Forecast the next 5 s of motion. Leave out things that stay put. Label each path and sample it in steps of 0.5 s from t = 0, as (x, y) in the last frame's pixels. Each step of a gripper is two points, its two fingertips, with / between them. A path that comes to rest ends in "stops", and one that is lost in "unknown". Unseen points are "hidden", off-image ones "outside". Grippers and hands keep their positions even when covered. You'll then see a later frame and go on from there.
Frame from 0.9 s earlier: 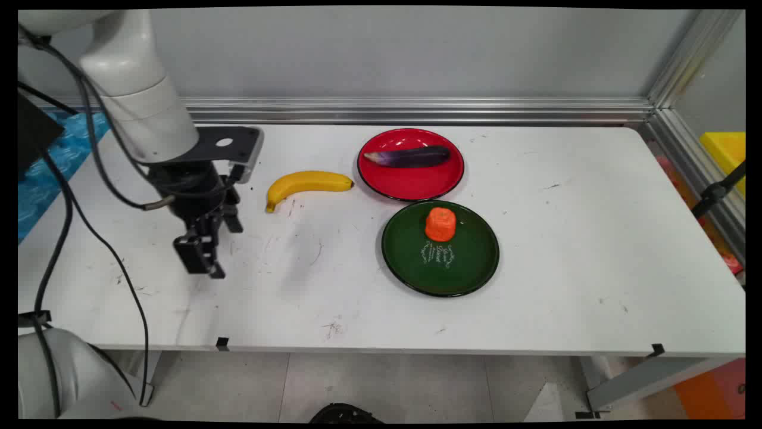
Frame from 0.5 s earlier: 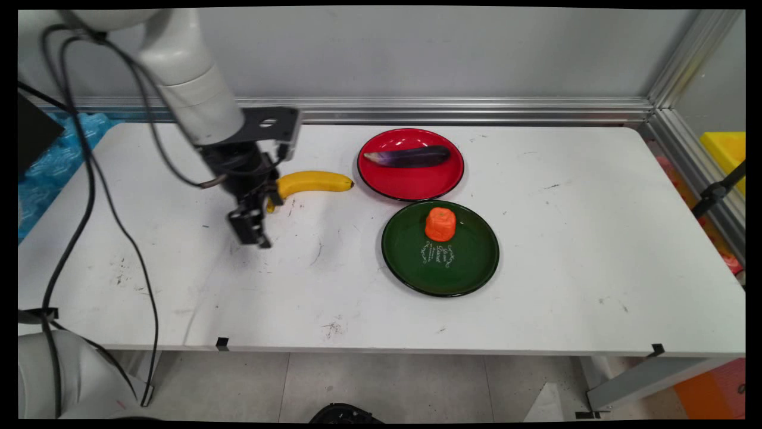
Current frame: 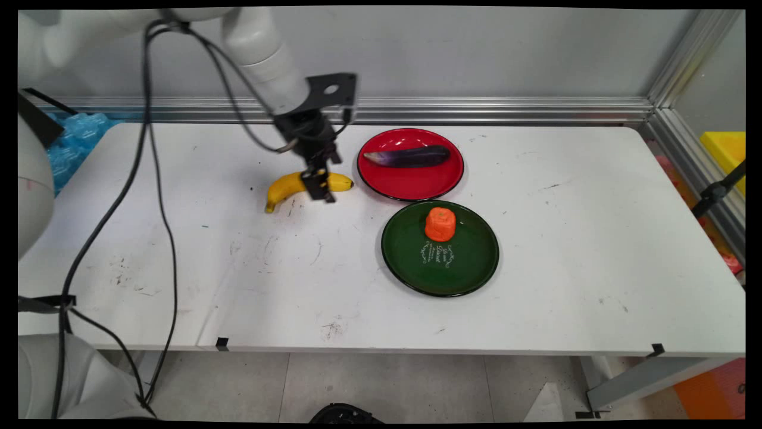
purple eggplant: (408, 157) (408, 157) (408, 157) (408, 157) (408, 157) (408, 156) (410, 152) (423, 154) (434, 177) (437, 212) (440, 247)
black robot gripper: (330, 200)/(337, 162) (380, 163)/(384, 127) (393, 160)/(395, 127) (403, 160)/(403, 129) (407, 162)/(406, 136) (408, 163)/(408, 145) (410, 159)/(410, 146) (423, 161)/(423, 148) (433, 185)/(432, 171) (434, 221)/(434, 205) (436, 257)/(436, 240)

